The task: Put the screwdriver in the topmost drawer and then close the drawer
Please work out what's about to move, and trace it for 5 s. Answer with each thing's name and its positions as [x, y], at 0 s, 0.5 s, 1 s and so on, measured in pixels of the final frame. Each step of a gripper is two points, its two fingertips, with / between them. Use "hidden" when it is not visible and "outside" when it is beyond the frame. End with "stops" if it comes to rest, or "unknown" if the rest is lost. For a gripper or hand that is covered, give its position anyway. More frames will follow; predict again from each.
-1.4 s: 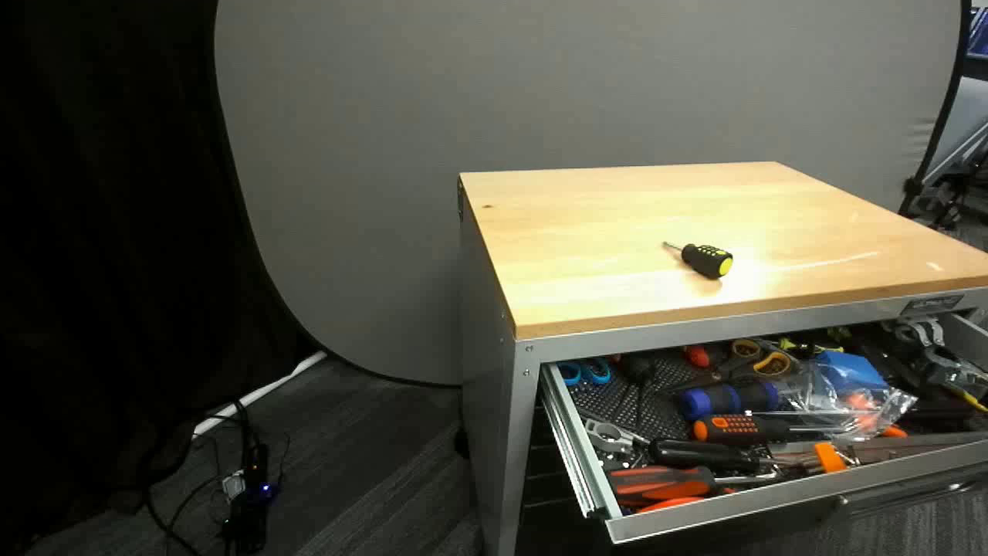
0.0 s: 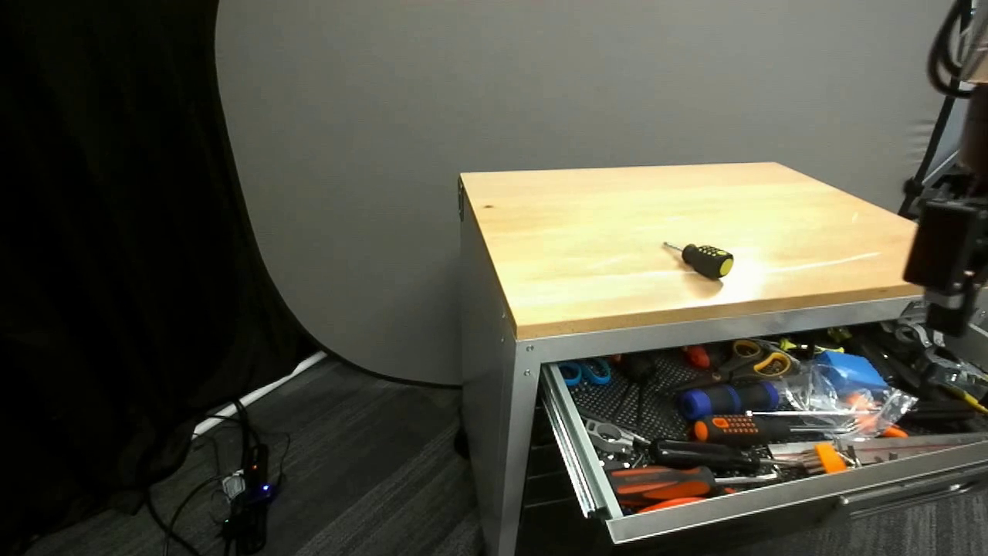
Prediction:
black and yellow stubby screwdriver: [704, 259] [704, 259] [704, 259] [714, 261] [745, 264] [778, 280] [816, 345] [846, 412] [841, 420] [841, 420] [829, 409]
gripper: outside/[964, 331] [855, 272]/[777, 293] [771, 276]/[705, 287] [727, 261]/[672, 272] [727, 270]/[703, 275] [813, 278]/[787, 285] [897, 345]/[864, 350] [879, 407]/[834, 409] outside/[913, 429] outside outside

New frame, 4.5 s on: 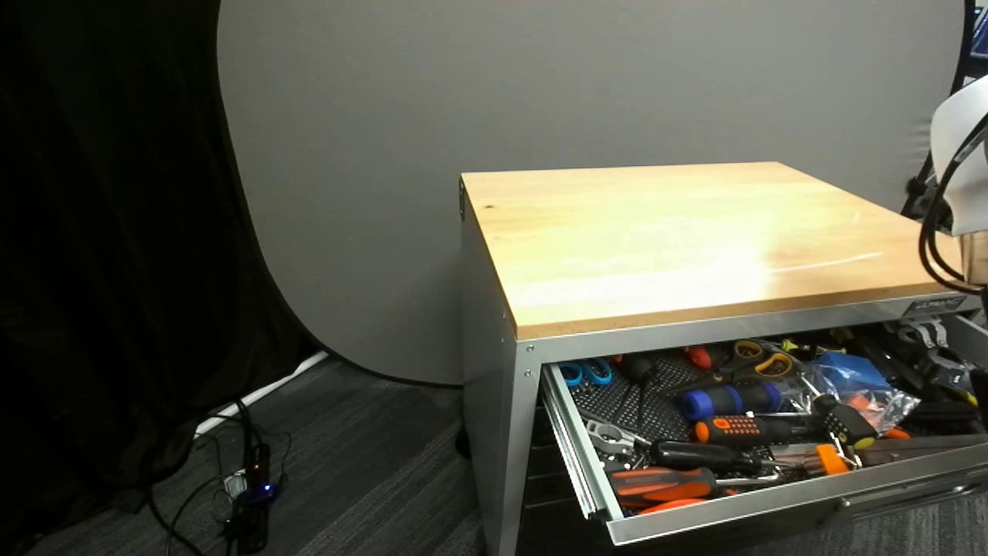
black and yellow stubby screwdriver: [841, 420] [828, 408] [815, 395] hidden hidden hidden hidden hidden hidden hidden hidden
black tool drawer with metal handle: [787, 425] [780, 416] [773, 408] [766, 395] [758, 383] [752, 373] [750, 371] [750, 371] [750, 370] [747, 363] [746, 360]
gripper: outside outside [957, 487]/[949, 486] [872, 438]/[865, 437] [824, 412]/[817, 409] [792, 390]/[786, 387] [781, 386]/[775, 383] [771, 383]/[765, 381] [765, 390]/[760, 390] [733, 382]/[729, 382] [757, 379]/[742, 378]

